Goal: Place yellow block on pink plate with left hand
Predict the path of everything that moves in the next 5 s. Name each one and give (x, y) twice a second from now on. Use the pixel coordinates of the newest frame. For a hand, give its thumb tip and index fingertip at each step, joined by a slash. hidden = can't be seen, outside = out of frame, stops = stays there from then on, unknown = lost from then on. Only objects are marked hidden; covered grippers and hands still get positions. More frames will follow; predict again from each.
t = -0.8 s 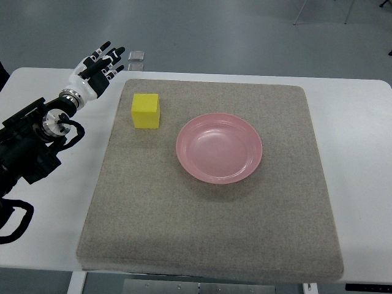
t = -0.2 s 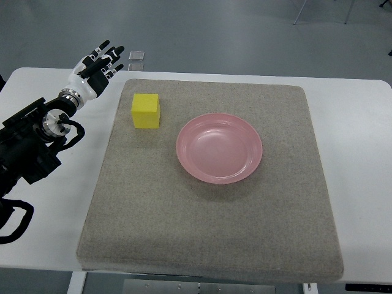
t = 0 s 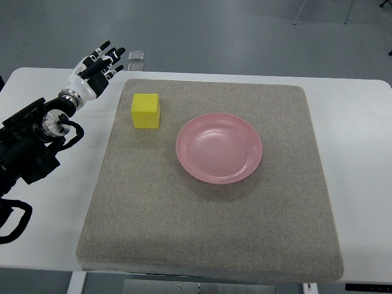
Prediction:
yellow block: (146, 111) (146, 111) (146, 111) (146, 111) (146, 111) (146, 111) (146, 111) (146, 110) (155, 103) (185, 110) (217, 127)
black and white robot hand: (124, 50)/(109, 42) (127, 44)/(113, 30) (135, 69)/(130, 41) (138, 92)/(146, 55) (142, 108)/(159, 67) (146, 118)/(170, 80) (145, 124)/(167, 92) (145, 119)/(161, 97) (155, 109)/(169, 90) (184, 116)/(200, 97) (214, 133)/(234, 115)

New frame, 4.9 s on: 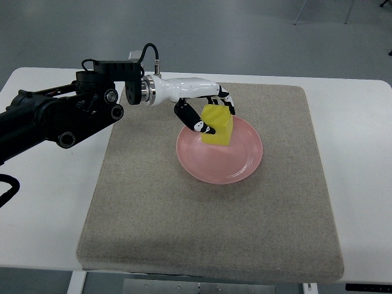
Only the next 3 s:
yellow block: (217, 125) (217, 135) (217, 138) stops
black and white robot hand: (214, 132)/(234, 113) (215, 141)/(234, 124) (211, 144)/(236, 120) (200, 137)/(228, 105) (162, 102)/(181, 60) (126, 66)/(117, 31) (115, 54)/(95, 38)

